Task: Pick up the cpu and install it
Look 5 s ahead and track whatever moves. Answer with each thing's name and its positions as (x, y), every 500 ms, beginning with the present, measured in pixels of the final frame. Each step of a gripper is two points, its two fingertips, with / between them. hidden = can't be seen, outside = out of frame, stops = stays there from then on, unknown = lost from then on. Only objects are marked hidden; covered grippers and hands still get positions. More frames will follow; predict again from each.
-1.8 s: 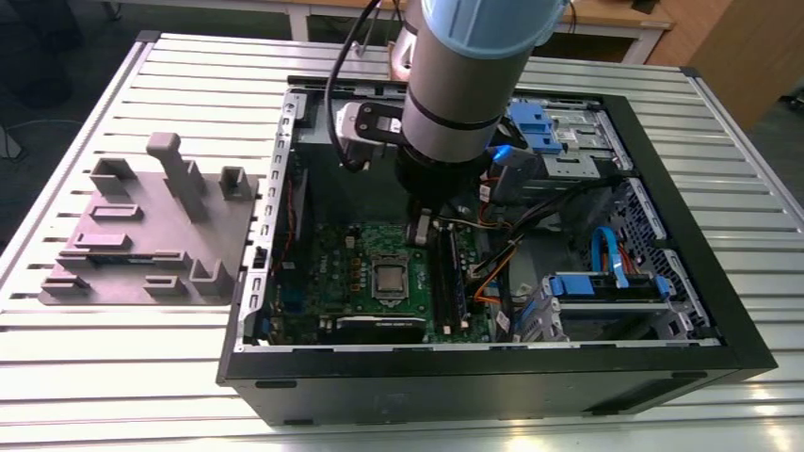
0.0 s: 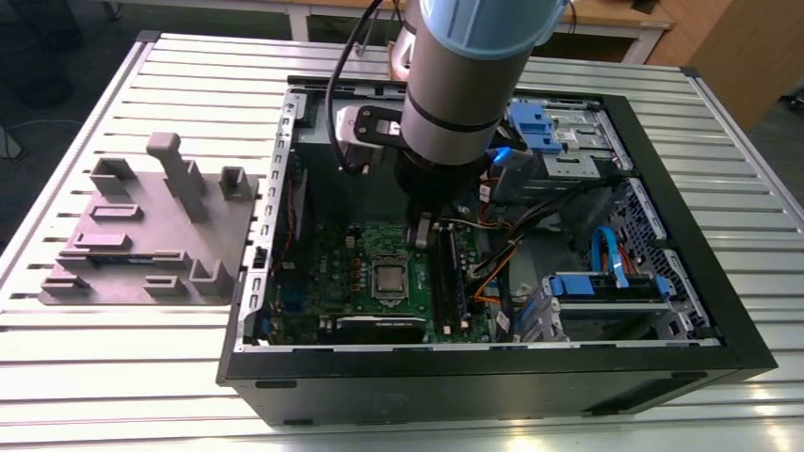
gripper: (416, 240)/(416, 240) (416, 242)/(416, 242) (416, 242)/(416, 242) (416, 242)/(416, 242) (420, 242)/(420, 242) (420, 244)/(420, 244) (419, 247)/(419, 248) (419, 253)/(419, 253) (419, 257)/(419, 258) (419, 261)/(419, 261) (418, 265)/(418, 266)

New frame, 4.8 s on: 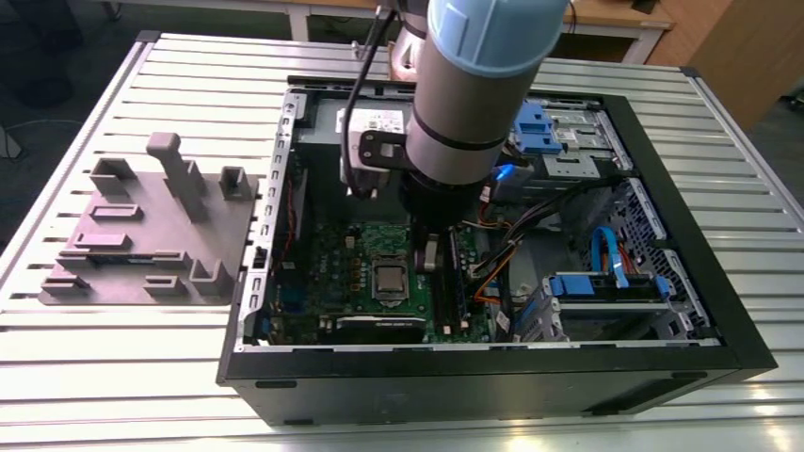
gripper: (418, 264)/(418, 264) (418, 268)/(418, 268) (418, 272)/(418, 273) (418, 277)/(418, 277) (416, 281)/(416, 281) (416, 285)/(416, 285) (415, 289)/(415, 289) (415, 294)/(415, 294) stops

